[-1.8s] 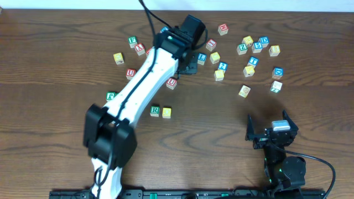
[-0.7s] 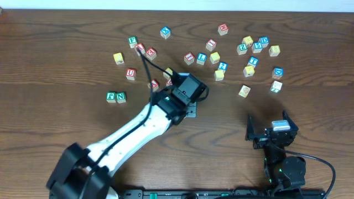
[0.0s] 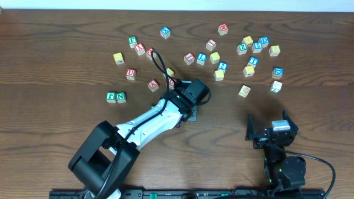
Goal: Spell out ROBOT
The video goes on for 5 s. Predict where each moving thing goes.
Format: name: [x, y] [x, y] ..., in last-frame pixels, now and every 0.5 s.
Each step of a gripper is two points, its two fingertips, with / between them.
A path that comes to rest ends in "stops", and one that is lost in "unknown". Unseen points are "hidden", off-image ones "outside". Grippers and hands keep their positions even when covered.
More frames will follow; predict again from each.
robot's left gripper: [179, 110]/[185, 111] [177, 113]/[183, 114] [176, 115]/[182, 116] [175, 115]/[181, 115] [174, 116]/[180, 116] [173, 113]/[179, 114] [171, 111]/[177, 112] [170, 109]/[176, 110] [170, 108]/[176, 109] [172, 110]/[178, 111] [173, 116]/[179, 117]

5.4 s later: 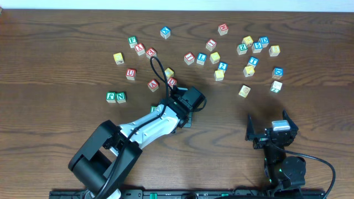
robot's left gripper: [173, 116]/[179, 117] [173, 114]/[179, 115] [171, 113]/[177, 114] [171, 115]/[177, 115] [170, 115]/[178, 115] [169, 115]/[179, 116] [169, 115]/[179, 116] [153, 97]/[175, 101] [98, 90]/[123, 88] [87, 91]/[117, 87] [87, 90]/[117, 87]

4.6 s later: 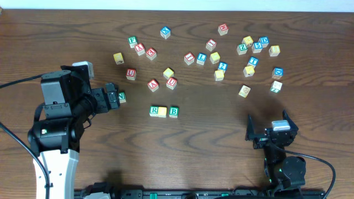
robot's right gripper: [250, 114]/[280, 111] [250, 114]/[280, 111] [248, 112]/[279, 107] [246, 79]/[279, 68] [220, 57]/[245, 52] [218, 30]/[242, 45] [213, 22]/[232, 42] [218, 27]/[232, 47] [216, 32]/[231, 54] [218, 39]/[224, 46] [224, 41]/[225, 42]

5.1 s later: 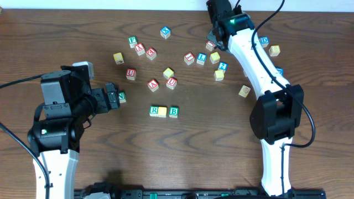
robot's right gripper: [224, 40]/[225, 41] [219, 48]/[221, 48] [217, 50]/[218, 50] [214, 49]/[215, 49] [213, 46]/[214, 46] [213, 54]/[213, 54] [214, 57]/[214, 57] [213, 61]/[213, 61] [211, 64]/[211, 64] [219, 67]/[219, 67] [211, 57]/[211, 57]

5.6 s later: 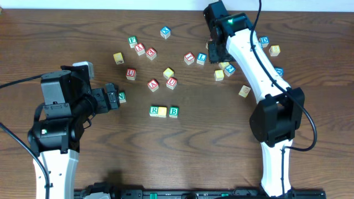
robot's right gripper: [218, 58]/[232, 57] [225, 59]/[240, 58] [220, 60]/[244, 58] [222, 65]/[244, 63] [224, 61]/[243, 58] [222, 63]/[240, 59] [221, 63]/[239, 59] [215, 61]/[231, 57] [216, 65]/[230, 61] [221, 64]/[228, 62] [223, 64]/[226, 64]

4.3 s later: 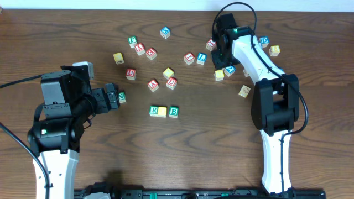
yellow O block: hidden hidden [226, 70] hidden [196, 104] hidden hidden hidden hidden hidden hidden
robot's right gripper: [219, 65]/[229, 62] [223, 64]/[226, 63] [223, 69]/[227, 68] [213, 67]/[217, 66] [195, 103]/[199, 103] [184, 114]/[188, 113] [182, 108]/[186, 108] [182, 106]/[186, 105] [182, 108]/[186, 108] [185, 113]/[189, 112] [177, 115]/[181, 115]

